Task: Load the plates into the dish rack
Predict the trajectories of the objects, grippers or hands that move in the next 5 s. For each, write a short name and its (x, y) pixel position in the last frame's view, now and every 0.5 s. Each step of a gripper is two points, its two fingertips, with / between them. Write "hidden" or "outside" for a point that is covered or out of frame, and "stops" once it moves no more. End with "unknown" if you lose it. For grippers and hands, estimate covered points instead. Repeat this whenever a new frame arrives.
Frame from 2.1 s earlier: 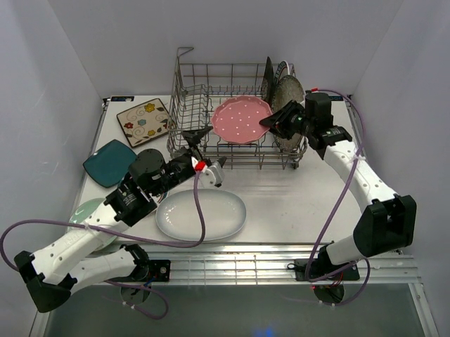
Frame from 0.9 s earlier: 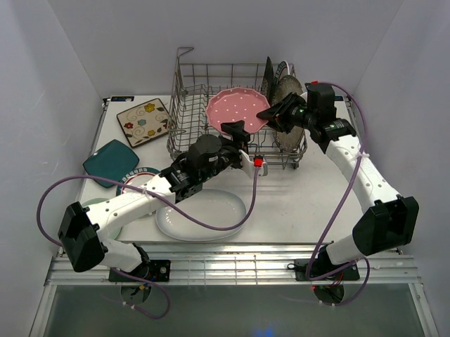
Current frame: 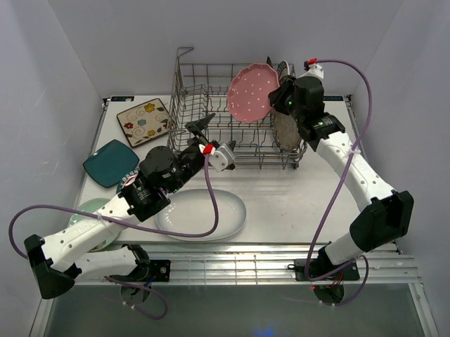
pink polka-dot plate: (253, 93) (245, 81) (253, 74) (262, 79) (259, 78) (259, 79) (257, 81) (255, 82) (253, 84) stops
robot's left gripper: (216, 114)/(235, 139) (170, 102)/(197, 115) (139, 102)/(165, 108) (138, 105)/(161, 109) stops
robot's right gripper: (270, 94)/(274, 96) (257, 79)/(263, 79) (258, 68)/(262, 68) (266, 72)/(270, 71) (263, 71)/(267, 71) (261, 75)/(265, 75) (260, 76)/(264, 76) (256, 82)/(260, 81) (256, 82)/(260, 82) (255, 83)/(259, 83) (255, 86)/(259, 85)

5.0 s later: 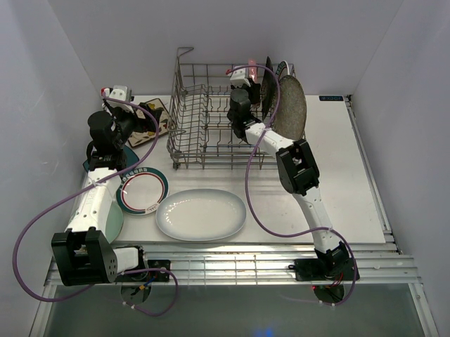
robot's left gripper: (137, 106)/(160, 110) (138, 106)/(160, 110) (138, 106)/(160, 110) (137, 105)/(160, 110) (138, 105)/(160, 110) (137, 105)/(160, 110) (142, 107)/(164, 114) (148, 120)/(169, 130) (147, 124)/(168, 131) (155, 129)/(174, 142) (158, 133)/(177, 147)
robot's right gripper: (255, 86)/(259, 85) (255, 89)/(260, 89) (252, 97)/(265, 96) (254, 85)/(267, 84) (256, 76)/(263, 75) (260, 86)/(267, 85) (260, 93)/(276, 92) (261, 126)/(284, 125) (262, 139)/(284, 139) (255, 164)/(273, 159) (248, 179)/(263, 174)

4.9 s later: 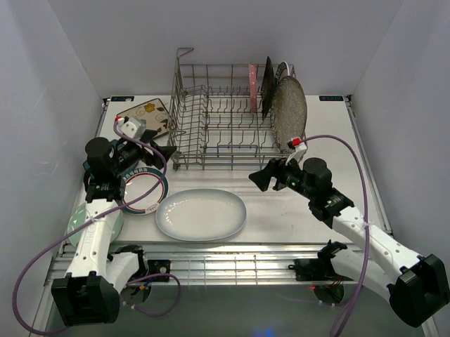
white oval platter: (201, 215) (201, 215) (201, 215) (201, 215) (201, 215) (201, 215) (201, 216) (203, 215) (206, 213) (210, 210) (216, 209)
robot's left gripper: (158, 132)/(176, 147) (171, 137)/(190, 154) (186, 147)/(202, 167) (192, 152)/(207, 174) (193, 153)/(207, 175) (203, 160)/(214, 184) (210, 171)/(219, 197) (221, 187)/(225, 213) (225, 196)/(226, 224) (229, 205)/(227, 232) (229, 211)/(227, 236)
robot's right gripper: (249, 175)/(265, 170) (248, 188)/(262, 187) (246, 197)/(260, 197) (240, 205)/(254, 206) (236, 208)/(246, 209) (232, 206)/(240, 206) (235, 207)/(236, 207) (238, 207)/(238, 207) (243, 206)/(244, 206) (247, 205)/(247, 206) (252, 205)/(253, 206)

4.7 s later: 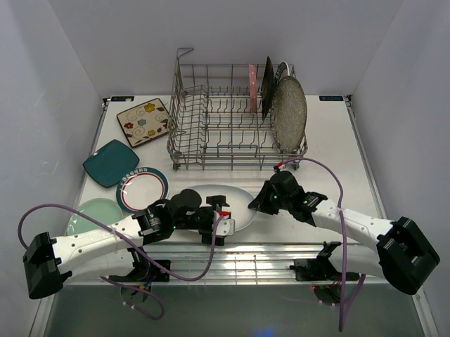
white oval platter: (212, 209) (217, 209) (222, 208) (224, 208) (225, 207) (225, 206) (222, 205) (219, 202) (217, 192) (215, 176) (222, 158)
robot's left gripper: (229, 207)/(228, 234) (228, 211)/(227, 235) (229, 215)/(228, 237) (230, 222)/(229, 236) (230, 226)/(230, 231) (229, 227)/(229, 229) (227, 229)/(227, 230) (226, 226)/(226, 228) (226, 213)/(226, 215) (226, 200)/(226, 202) (235, 183)/(235, 185)
robot's right gripper: (249, 205)/(250, 206) (253, 205)/(253, 205) (258, 206)/(259, 206) (260, 206)/(261, 206) (262, 205)/(263, 205) (263, 205)/(263, 206) (260, 204)/(260, 205) (256, 200)/(257, 201) (255, 185)/(256, 185) (254, 168)/(255, 169) (263, 146)/(264, 146)

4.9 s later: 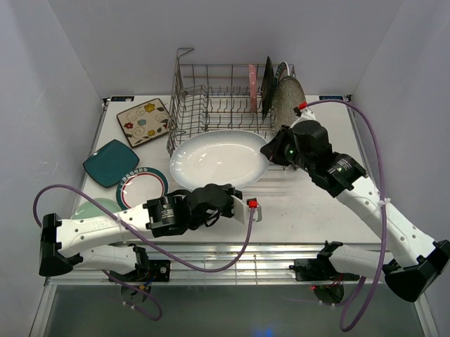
white oval platter: (220, 160) (237, 142) (255, 119) (273, 95) (287, 90) (288, 94) (271, 102) (256, 113) (263, 110) (269, 106) (275, 100)
robot's left gripper: (233, 186)/(233, 188) (251, 170)/(251, 172) (261, 146)/(261, 147) (270, 121)/(271, 122) (284, 119)/(285, 120) (285, 120)/(287, 124) (282, 103)/(293, 122) (279, 87)/(293, 113) (264, 78)/(281, 108) (222, 72)/(243, 98) (216, 91)/(233, 113)
robot's right gripper: (260, 150)/(261, 150) (276, 128)/(277, 128) (291, 110)/(293, 110) (299, 85)/(302, 86) (309, 82)/(313, 83) (306, 81)/(311, 82) (292, 82)/(296, 83) (286, 88)/(289, 88) (293, 86)/(295, 86) (296, 79)/(298, 78) (304, 67)/(306, 67)

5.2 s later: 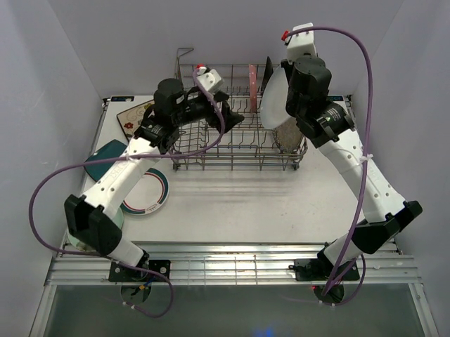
white oval platter: (278, 97) (279, 100) (276, 102) (274, 107) hidden hidden hidden (267, 116) (271, 117) stops
robot's left gripper: (229, 97)/(244, 116) (243, 104)/(256, 117) (247, 108)/(260, 120) (235, 116)/(250, 129) (227, 113)/(242, 126) (226, 115)/(241, 128) (226, 115)/(241, 128) (226, 116)/(241, 129) (225, 117)/(241, 130) (225, 121)/(239, 134) (224, 122)/(239, 135)
robot's right gripper: (307, 64)/(309, 63) (305, 68)/(306, 68) (296, 68)/(298, 67) (291, 72)/(292, 72) (284, 80)/(286, 80) (283, 83)/(285, 82) (276, 88)/(278, 88) (277, 89)/(278, 89) (283, 91)/(285, 91) (287, 94)/(289, 93) (289, 93)/(292, 92)

